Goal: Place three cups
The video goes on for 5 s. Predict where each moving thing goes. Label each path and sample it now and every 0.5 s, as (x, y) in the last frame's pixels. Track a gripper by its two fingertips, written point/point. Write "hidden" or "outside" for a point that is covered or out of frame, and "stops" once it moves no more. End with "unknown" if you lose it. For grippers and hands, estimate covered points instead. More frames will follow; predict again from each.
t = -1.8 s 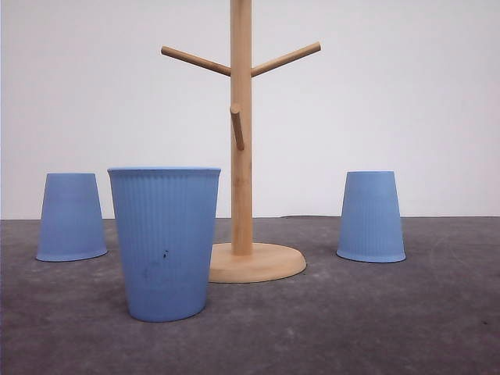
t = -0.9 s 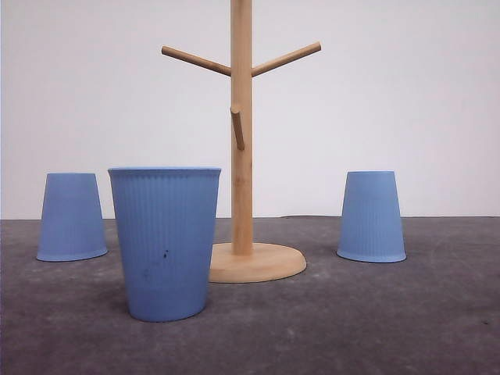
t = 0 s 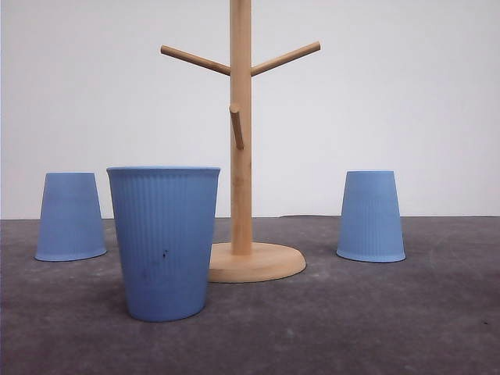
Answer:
blue ribbed cup: (71, 217) (71, 217) (71, 217) (71, 217) (71, 217) (71, 217) (74, 206) (77, 195) (75, 114) (90, 47) (127, 36)
left gripper: outside outside outside (36, 108)/(6, 128) (69, 149)/(22, 163) (102, 190)/(37, 199) (104, 190)/(42, 199) (106, 191)/(47, 199) (103, 103)/(47, 129) (112, 26)/(67, 69) (139, 6)/(113, 60)
right gripper: outside outside outside (481, 96)/(498, 119) (476, 90)/(498, 113) (471, 84)/(498, 108) (471, 84)/(498, 108) (471, 84)/(498, 108) (471, 84)/(498, 108) (471, 77)/(498, 102) (471, 64)/(498, 90)

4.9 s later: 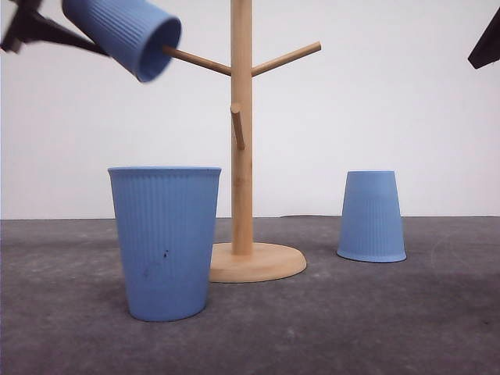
blue ribbed cup: (123, 32) (142, 50) (160, 68) (174, 82) stops
blue ribbed cup: (371, 217) (371, 217) (371, 217) (371, 217) (371, 217) (371, 217) (371, 217) (371, 217) (378, 187) (384, 157) (405, 95)
left gripper: (134, 3)/(110, 56) (156, 20)/(126, 77) (178, 36)/(142, 98) (183, 46)/(141, 112) (121, 29)/(75, 97) (59, 12)/(9, 83) outside outside outside outside outside
right gripper: (471, 64)/(498, 90) (471, 64)/(498, 89) (471, 63)/(498, 89) (470, 62)/(498, 88) (469, 61)/(498, 87) (468, 59)/(498, 85) (420, 88)/(465, 109) (360, 124)/(422, 140) (361, 124)/(420, 139) (361, 123)/(419, 139) (386, 76)/(433, 100)

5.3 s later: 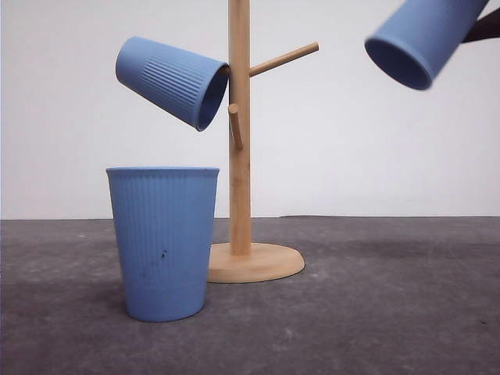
blue ribbed cup: (430, 30) (364, 0) (314, 49) (309, 67) (306, 78) stops
blue ribbed cup: (164, 242) (164, 242) (164, 242) (164, 242) (164, 242) (164, 242) (161, 241) (152, 239) (187, 189) (290, 87) (348, 66)
left gripper: outside outside outside outside outside outside (67, 126)/(20, 185) (111, 184)/(71, 227) (173, 168)/(146, 214) (252, 66)/(235, 139) (259, 43)/(262, 133)
right gripper: (422, 6)/(456, 44) (359, 0)/(386, 7) (305, 12)/(331, 70) (298, 26)/(332, 92) (313, 42)/(355, 116) (358, 75)/(413, 154) (380, 111)/(442, 184) (389, 123)/(450, 192) (374, 87)/(417, 183) (348, 11)/(355, 161) (375, 22)/(367, 165)

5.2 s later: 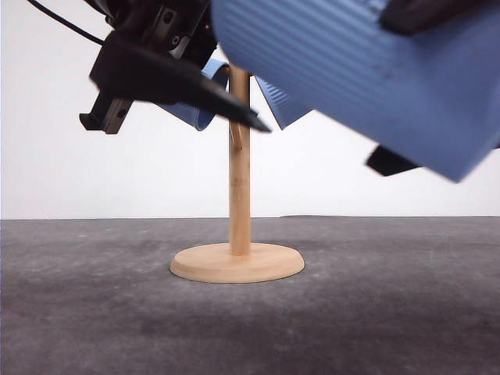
blue ribbed cup: (367, 59) (402, 23) (299, 53) (246, 75) (244, 89) (242, 103) (239, 127) (234, 145) stops
left gripper: (262, 35)/(270, 130) (202, 50)/(141, 105) (70, 47)/(47, 103) (5, 44)/(0, 101) (4, 42)/(0, 99) (4, 40)/(0, 98) (4, 40)/(0, 98) (4, 40)/(0, 98) (3, 37)/(0, 95) (12, 30)/(0, 87) (28, 30)/(0, 82)
right gripper: (384, 25)/(370, 166) (414, 0)/(397, 111) (257, 14)/(282, 133) (181, 29)/(221, 144) (186, 43)/(216, 143) (191, 57)/(211, 142) (197, 74)/(211, 148) (192, 73)/(207, 154) (264, 60)/(304, 162) (389, 72)/(455, 164) (451, 101)/(498, 141)

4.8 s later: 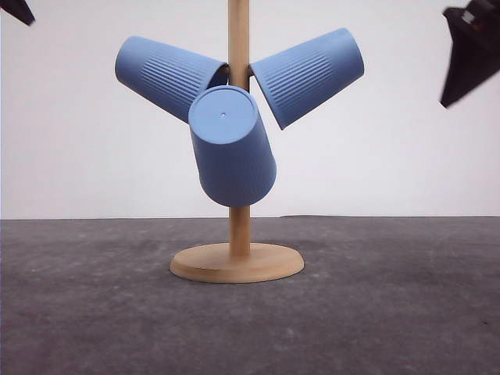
left gripper: (32, 23)/(0, 78) (21, 45)/(0, 90) (20, 44)/(0, 89) outside outside outside outside outside outside outside outside
right gripper: (444, 105)/(498, 148) (466, 93)/(498, 125) (467, 92)/(498, 124) (467, 92)/(498, 124) (467, 92)/(498, 124) (466, 91)/(498, 123) (466, 91)/(498, 123) outside outside outside outside

